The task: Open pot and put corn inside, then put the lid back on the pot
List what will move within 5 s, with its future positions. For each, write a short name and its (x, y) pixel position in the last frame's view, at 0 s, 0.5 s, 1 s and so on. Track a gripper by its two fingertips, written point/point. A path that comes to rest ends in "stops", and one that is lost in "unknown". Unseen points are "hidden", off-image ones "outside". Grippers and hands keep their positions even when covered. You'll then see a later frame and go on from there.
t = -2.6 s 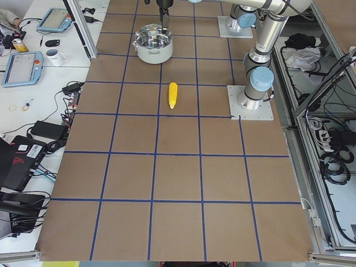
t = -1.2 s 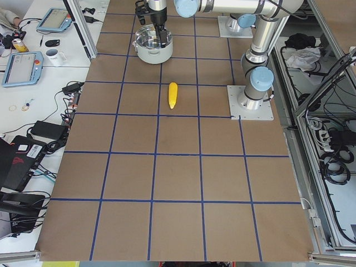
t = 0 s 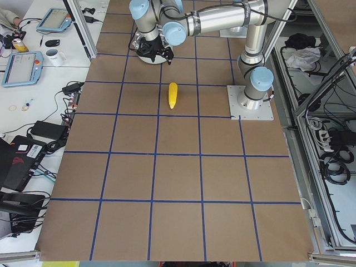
yellow corn cob: (173, 95) (173, 95) (173, 95) (173, 95) (173, 95) (173, 95) (172, 94) (172, 93) (164, 81) (153, 63) (148, 45)
glass pot lid: (153, 36) (153, 36) (153, 36) (153, 36) (153, 36) (155, 29) (160, 17) (164, 5) hidden hidden hidden
robot's left gripper: (170, 64)/(155, 62) (170, 72)/(155, 72) (171, 80)/(157, 81) (175, 86)/(161, 88) (177, 89)/(164, 91) (179, 94)/(166, 96) (179, 96)/(167, 99) (177, 96)/(171, 98) (171, 87)/(164, 89) (157, 67)/(152, 68) (151, 47)/(146, 47)
robot's right gripper: (156, 29)/(156, 21) (152, 30)/(154, 22) (150, 34)/(152, 25) (151, 35)/(152, 27) (151, 35)/(152, 29) (151, 34)/(152, 29) (150, 23)/(151, 18) outside outside stops

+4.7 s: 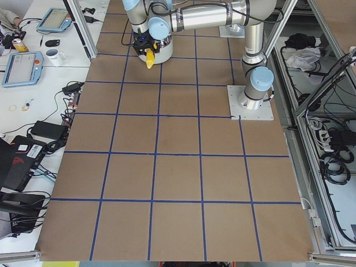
yellow corn cob: (150, 56) (147, 40) (148, 36) (149, 33) (149, 35) (150, 36) (151, 39) (151, 41) stops
robot's left gripper: (155, 59)/(149, 60) (152, 44)/(147, 44) (153, 39)/(149, 39) (153, 38)/(148, 38) (153, 38)/(149, 38) (152, 40)/(148, 40) (152, 41)/(148, 41) (153, 40)/(146, 41) (156, 37)/(143, 37) (155, 34)/(142, 32) (153, 39)/(138, 36)

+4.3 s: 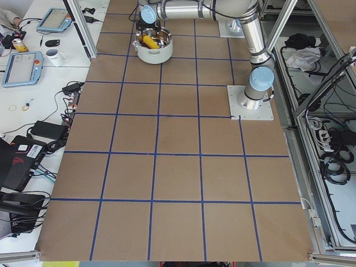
glass pot lid: hidden hidden hidden hidden hidden (147, 24) (149, 28) (152, 32) (153, 35) stops
robot's left gripper: (156, 36)/(143, 36) (153, 35)/(139, 32) (156, 43)/(142, 37) (160, 40)/(150, 31) (163, 41)/(155, 31) (161, 42)/(156, 32) (161, 43)/(158, 32) stops
robot's right gripper: outside outside outside (146, 7)/(147, 2) (144, 17)/(145, 12) (145, 20)/(146, 16) (147, 26)/(149, 21) (150, 30)/(151, 25) (151, 33)/(153, 28) stops

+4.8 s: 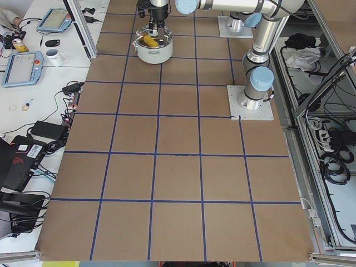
robot's right gripper: (151, 33)/(153, 29) (152, 34)/(153, 29) (151, 33)/(152, 29) (150, 33)/(152, 29) (150, 34)/(152, 29) (151, 34)/(152, 30) (151, 35)/(153, 30) (151, 35)/(152, 31) (149, 31)/(151, 23) (154, 9)/(157, 0) outside

